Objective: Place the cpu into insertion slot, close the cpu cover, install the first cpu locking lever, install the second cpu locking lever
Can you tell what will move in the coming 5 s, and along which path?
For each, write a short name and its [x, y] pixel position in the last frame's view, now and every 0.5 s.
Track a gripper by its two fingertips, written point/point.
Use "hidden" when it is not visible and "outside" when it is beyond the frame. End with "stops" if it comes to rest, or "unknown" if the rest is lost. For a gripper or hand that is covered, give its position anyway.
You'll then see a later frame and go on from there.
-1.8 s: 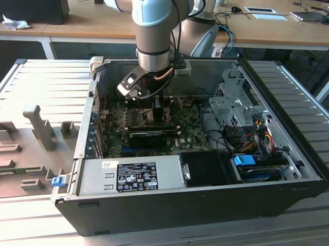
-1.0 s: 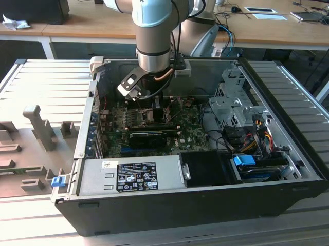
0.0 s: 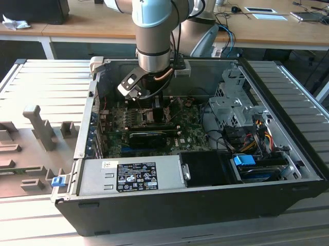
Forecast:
gripper: [158, 123]/[157, 112] [158, 123]/[157, 111] [158, 123]/[157, 111] [158, 120]/[157, 108] [158, 115]/[158, 115] [158, 114]/[158, 114] [159, 114]/[159, 114] stops

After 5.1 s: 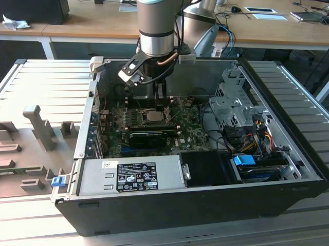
gripper: [160, 111]/[160, 111] [160, 110]/[160, 110] [160, 110]/[160, 110] [160, 109]/[160, 109] [160, 108]/[160, 108] [161, 105]/[161, 105] [161, 101]/[161, 101] [161, 99]/[161, 99] [165, 99]/[165, 99] [171, 99]/[171, 99] [179, 99]/[178, 99]

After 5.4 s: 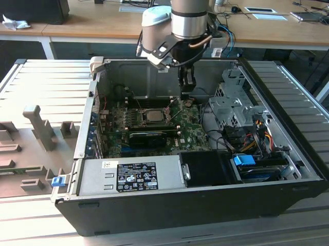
metal CPU socket cover: [174, 108] [174, 108] [174, 108] [174, 108] [172, 108] [171, 107] [171, 107] [170, 107] stops
gripper: [184, 100]/[184, 100] [190, 103]/[190, 103] [190, 105]/[190, 105] [188, 106]/[188, 106] [184, 105]/[184, 105] [183, 105]/[183, 105] [181, 106]/[181, 105] [180, 106]/[180, 105] [179, 106]/[179, 105] stops

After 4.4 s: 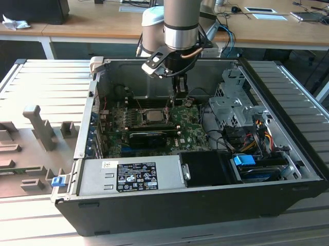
metal CPU socket cover: [169, 107] [168, 106] [167, 106] [167, 106] [156, 115] stops
gripper: [178, 106]/[178, 105] [177, 106]/[177, 105] [176, 106]/[176, 105] [175, 106]/[175, 106] [174, 106]/[174, 106] [173, 106]/[173, 106] [172, 106]/[172, 106] [172, 106]/[172, 106] [171, 106]/[171, 106] [169, 106]/[169, 106] [163, 107]/[163, 107]

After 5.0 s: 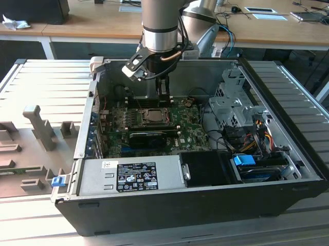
gripper: [163, 107]/[163, 107] [157, 109]/[157, 109] [155, 109]/[155, 108] [155, 108]/[155, 108] [155, 107]/[155, 107] [155, 107]/[155, 107] [155, 107]/[155, 107] [155, 106]/[155, 106] [155, 106]/[155, 106] [155, 104]/[155, 104] [155, 102]/[155, 102]

